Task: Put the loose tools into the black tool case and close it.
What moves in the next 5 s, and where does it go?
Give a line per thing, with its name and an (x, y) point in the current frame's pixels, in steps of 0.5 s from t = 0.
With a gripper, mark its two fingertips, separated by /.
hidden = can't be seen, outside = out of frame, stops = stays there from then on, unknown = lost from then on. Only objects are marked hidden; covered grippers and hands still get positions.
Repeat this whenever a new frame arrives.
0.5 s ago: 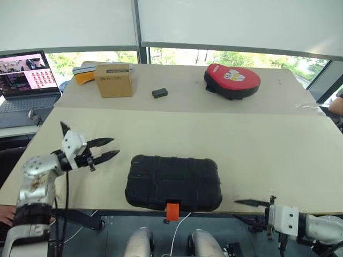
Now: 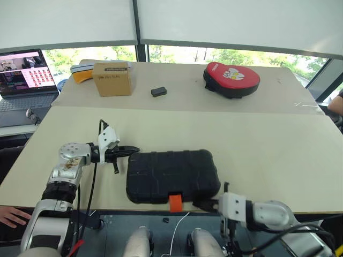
black tool case with orange latch: (173, 177) (171, 168) (168, 160) (166, 154) stops
left gripper: (139, 149)/(140, 150) (151, 147)/(152, 148) (163, 146)/(163, 147) (173, 143)/(173, 145) (169, 143)/(169, 144) (168, 143)/(168, 144) (167, 143)/(167, 144) (167, 143)/(167, 145) (167, 144)/(167, 145) (151, 146)/(154, 150) (115, 150)/(124, 163)
right gripper: (192, 203)/(192, 205) (194, 192)/(194, 193) (195, 180)/(195, 182) (195, 171)/(195, 173) (196, 171)/(196, 172) (194, 167)/(194, 169) (190, 166)/(190, 168) (187, 165)/(187, 167) (185, 166)/(185, 168) (195, 164)/(192, 170) (223, 157)/(215, 175)

